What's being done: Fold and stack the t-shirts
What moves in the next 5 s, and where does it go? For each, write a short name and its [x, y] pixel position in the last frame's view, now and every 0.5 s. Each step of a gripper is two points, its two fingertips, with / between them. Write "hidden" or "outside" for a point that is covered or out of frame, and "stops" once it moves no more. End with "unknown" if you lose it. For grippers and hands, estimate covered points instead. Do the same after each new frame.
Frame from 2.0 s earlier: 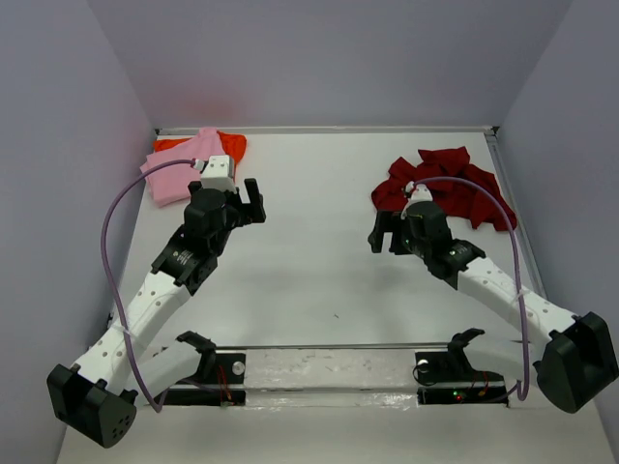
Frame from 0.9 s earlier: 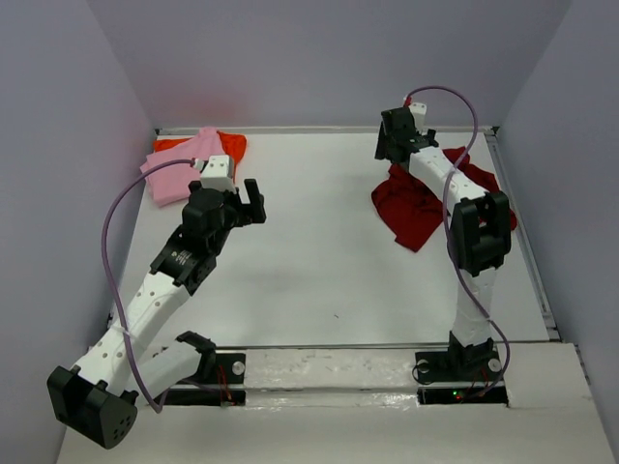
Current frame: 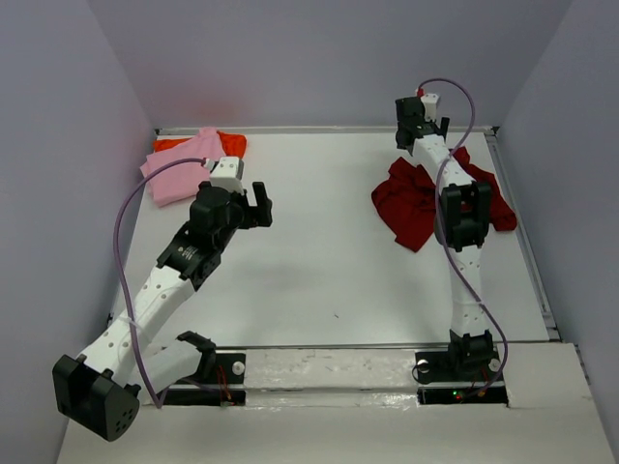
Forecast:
dark red t-shirt: [439, 195] [439, 195] [439, 195] [439, 195] [439, 195] [438, 193] [441, 189] [446, 184] [444, 190] [443, 194] [442, 197]
left gripper: [258, 183]/[204, 184] [259, 184]/[205, 184] [259, 184]/[205, 184] [260, 184]/[205, 184] [260, 184]/[206, 184] [260, 184]/[206, 184] [273, 187]/[222, 186] [293, 193]/[248, 190] [375, 215]/[333, 205] [390, 220]/[350, 205] [386, 219]/[347, 199]
right gripper: [401, 147]/[445, 120] [403, 167]/[435, 151] [408, 159]/[432, 147] [409, 161]/[429, 152] [411, 168]/[422, 163] [423, 150]/[429, 149] [445, 124]/[451, 123] [472, 100]/[478, 98] [456, 123]/[461, 120] [447, 136]/[452, 133] [441, 146]/[446, 143]

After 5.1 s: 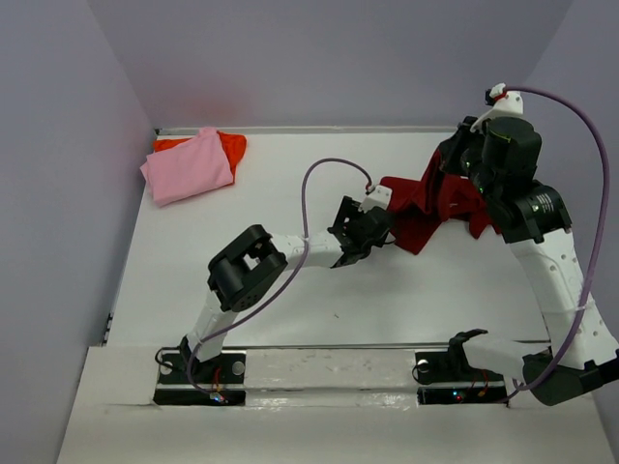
dark red t-shirt: [442, 197] [441, 197] [439, 198] [438, 200] [436, 200] [436, 191] [372, 218] [277, 269] [331, 229] [359, 265] [357, 272]
left gripper: [385, 218]/[346, 198] [395, 219]/[352, 199] [383, 213]/[344, 193] [387, 212]/[348, 192] [394, 212]/[356, 192] [378, 228]/[337, 208] [306, 223]/[263, 214] [230, 232]/[196, 236] [241, 234]/[202, 235] [246, 232]/[200, 232] [238, 232]/[221, 231]
right gripper: [440, 148]/[445, 145] [438, 149]/[443, 146] [433, 153]/[438, 150] [428, 157]/[433, 154] [422, 160]/[426, 157] [421, 123]/[426, 120] [326, 145]/[331, 142] [219, 195]/[224, 192] [414, 123]/[420, 119] [367, 189]/[373, 188] [325, 225]/[330, 226]

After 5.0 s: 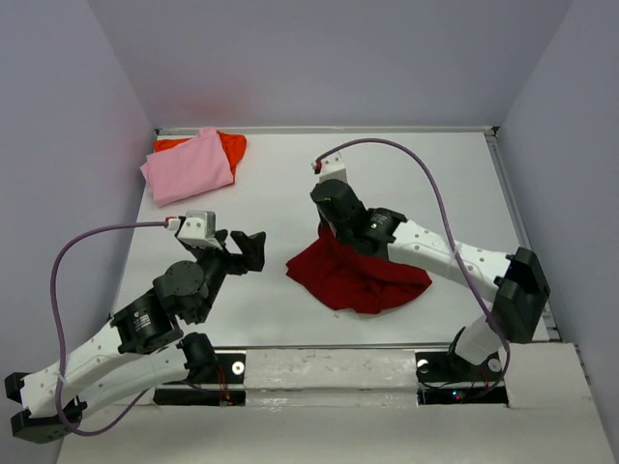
dark red t-shirt: [357, 272] [372, 254] [375, 254] [376, 253] [376, 253] [374, 251] [361, 237] [345, 219] [349, 214] [349, 231] [348, 242]
right gripper: [324, 225]/[330, 226] [435, 138]/[440, 140] [392, 189]/[408, 191] [367, 260]/[390, 262] [374, 288]/[390, 292] [374, 285]/[380, 287] [349, 252]/[354, 254] [331, 210]/[337, 212] [354, 200]/[359, 202] [379, 270]/[387, 272] [353, 276]/[373, 277]

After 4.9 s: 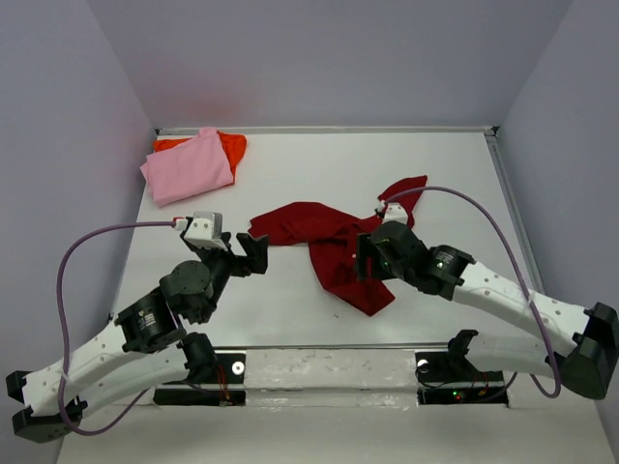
left gripper: [241, 234]/[225, 233] [242, 233]/[218, 234] [243, 232]/[211, 235] [243, 232]/[211, 235] [245, 233]/[213, 235] [246, 233]/[214, 235] [247, 233]/[214, 235] [251, 233]/[216, 234] [274, 222]/[218, 219] [307, 206]/[260, 201] [331, 201]/[292, 185]
right gripper: [361, 278]/[381, 279] [322, 268]/[340, 265] [282, 257]/[298, 250] [301, 253]/[318, 239] [307, 248]/[328, 214] [305, 243]/[331, 196] [297, 231]/[322, 186] [295, 223]/[322, 180] [309, 205]/[347, 155] [332, 207]/[366, 172] [360, 195]/[381, 198]

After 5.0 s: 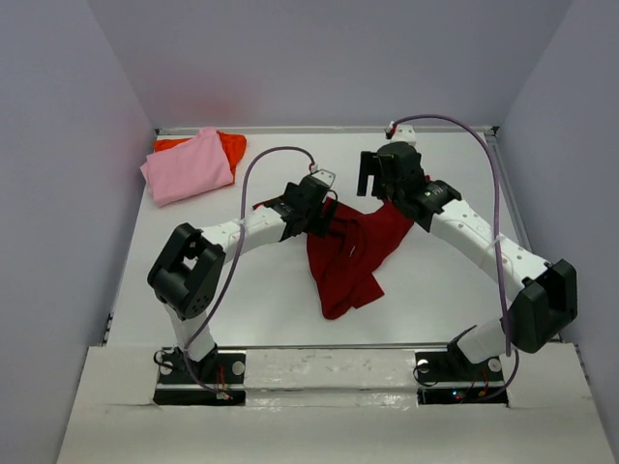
dark red t-shirt: [347, 239] [347, 239] [347, 239] [347, 239] [347, 239] [347, 239] [345, 238] [336, 235] [331, 234] stops
left gripper: [332, 201]/[292, 185] [329, 203]/[292, 182] [339, 210]/[304, 186] [335, 206]/[298, 182] [331, 206]/[295, 183] [313, 201]/[308, 198] [303, 195]/[299, 192] [278, 181]/[273, 179] [267, 176]/[263, 174] stops
right gripper: [361, 195]/[381, 198] [363, 204]/[381, 206] [360, 208]/[378, 210] [359, 209]/[377, 211] [359, 211]/[377, 212] [357, 211]/[375, 213] [363, 212]/[381, 213] [364, 198]/[403, 170] [387, 175]/[432, 148] [385, 172]/[423, 159] [388, 174]/[418, 179]

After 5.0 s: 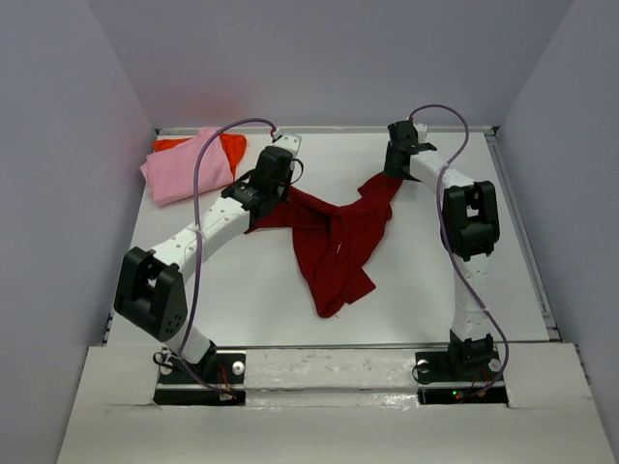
dark red t-shirt: [330, 234] [330, 234] [330, 234] [328, 227] [320, 220] [304, 233] [296, 247] [298, 248] stops
left gripper: [268, 176]/[263, 174] [268, 176]/[263, 174] [268, 176]/[263, 174] [252, 169]/[247, 167] [217, 166]/[212, 164] [205, 175]/[199, 174] [227, 179]/[221, 178] [230, 184]/[224, 183] [229, 186]/[224, 185] stops
right gripper: [388, 174]/[418, 180] [385, 177]/[420, 184] [393, 180]/[401, 181] [403, 172]/[408, 174] [431, 158]/[435, 162] [441, 178]/[450, 183] [422, 197]/[439, 203] [397, 206]/[415, 211] [377, 203]/[394, 208] [346, 205]/[364, 207] [356, 218]/[376, 222]

